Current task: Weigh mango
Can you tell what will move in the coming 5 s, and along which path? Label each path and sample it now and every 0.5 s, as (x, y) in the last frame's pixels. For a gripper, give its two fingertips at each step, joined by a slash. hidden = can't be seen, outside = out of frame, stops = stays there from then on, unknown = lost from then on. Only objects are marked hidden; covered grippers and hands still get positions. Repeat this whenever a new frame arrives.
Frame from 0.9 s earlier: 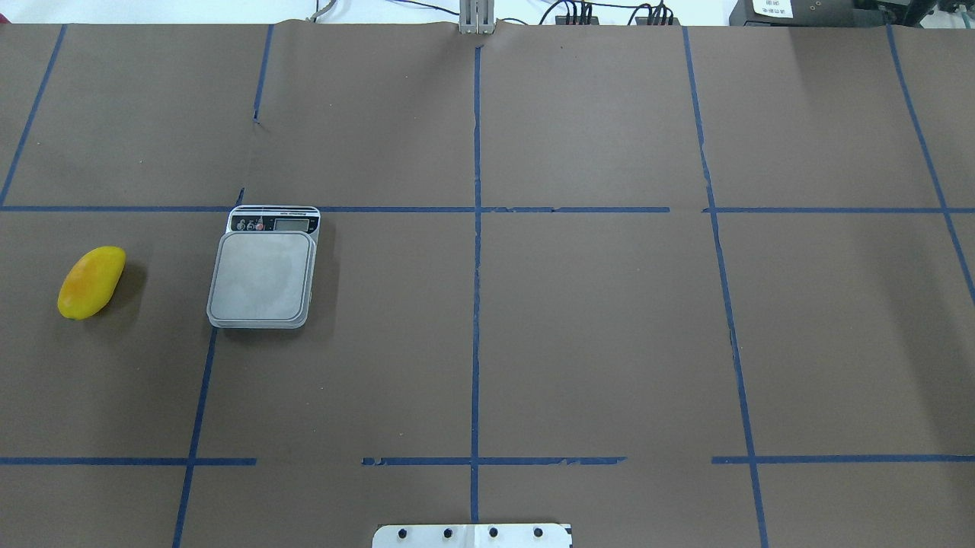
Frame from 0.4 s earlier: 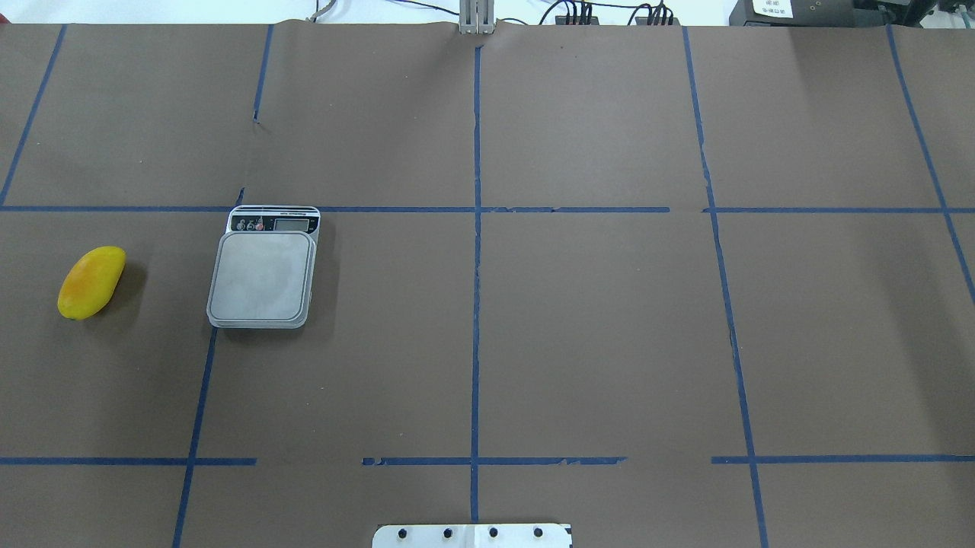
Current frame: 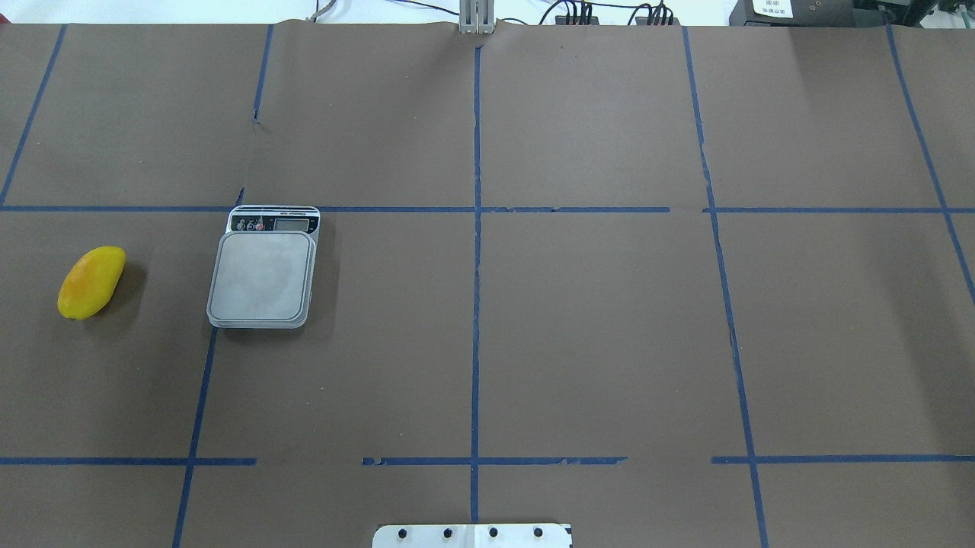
yellow mango: (91, 283) (91, 283) (91, 283) (91, 283) (91, 283) (91, 283) (91, 283) (91, 273) (114, 245) (236, 255) (253, 262)
robot's left gripper: outside outside outside (14, 223)/(67, 238) (50, 251)/(102, 264) (70, 271)/(120, 284) (68, 273)/(116, 287) (78, 273)/(114, 283) (92, 229)/(134, 234) (223, 256)/(264, 253) (243, 269)/(284, 265)

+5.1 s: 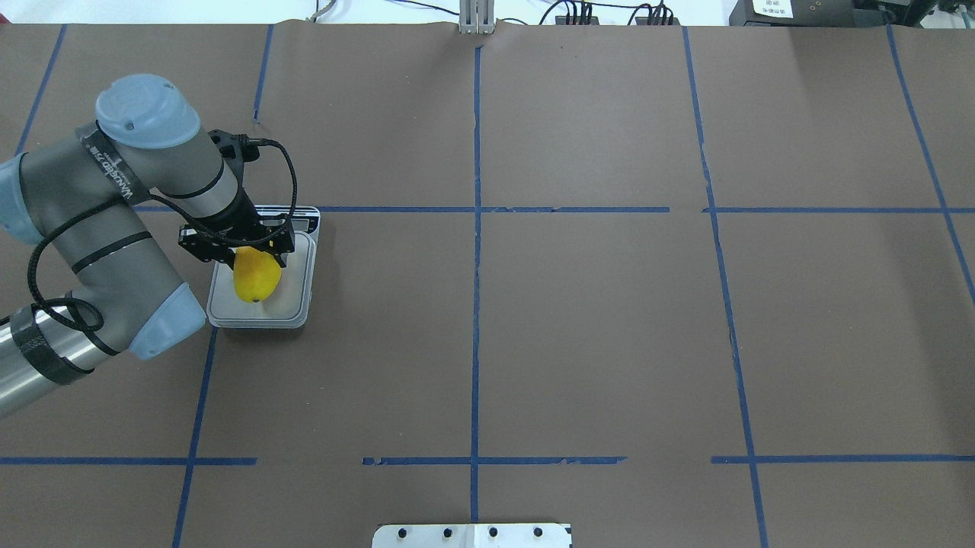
robot's left gripper: (241, 267)/(282, 264) (239, 266)/(279, 262) (225, 254)/(283, 248) (142, 143)/(209, 138) outside/(4, 123) outside outside outside outside stops

